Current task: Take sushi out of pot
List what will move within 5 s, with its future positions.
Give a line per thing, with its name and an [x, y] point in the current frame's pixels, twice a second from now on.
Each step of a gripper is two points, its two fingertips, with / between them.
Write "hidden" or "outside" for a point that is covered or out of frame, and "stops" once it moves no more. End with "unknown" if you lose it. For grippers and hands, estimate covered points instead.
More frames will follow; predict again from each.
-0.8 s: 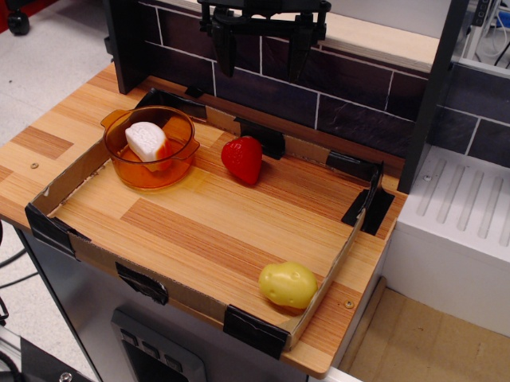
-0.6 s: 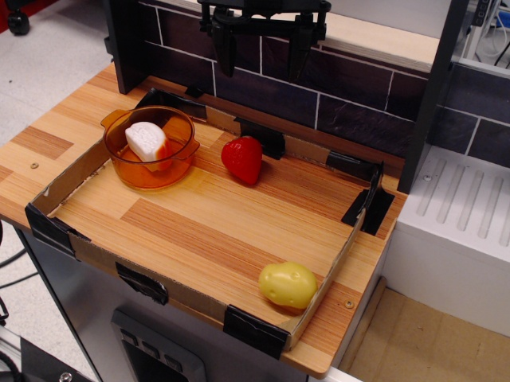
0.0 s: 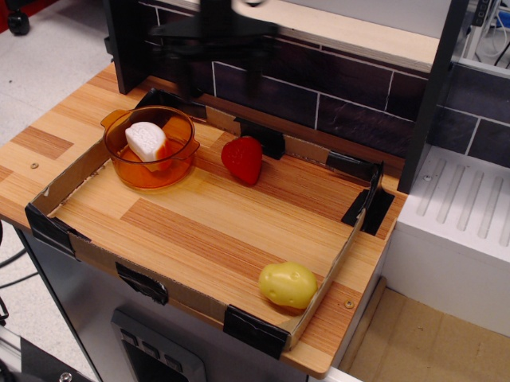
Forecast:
white and orange salmon sushi: [149, 146] [149, 146] [149, 146] [149, 146] [147, 146] [148, 147] [147, 146] [139, 99] [160, 158] [176, 222] [183, 254]
black robot gripper: [183, 94]/[252, 95] [132, 119]/[195, 107] [108, 131]/[168, 114] [118, 146]/[175, 127] [120, 158]/[175, 138] [126, 158]/[172, 142] [130, 157]/[170, 144] [119, 112]/[160, 94] [135, 169]/[182, 159] [149, 230]/[200, 226] [153, 261]/[208, 260]

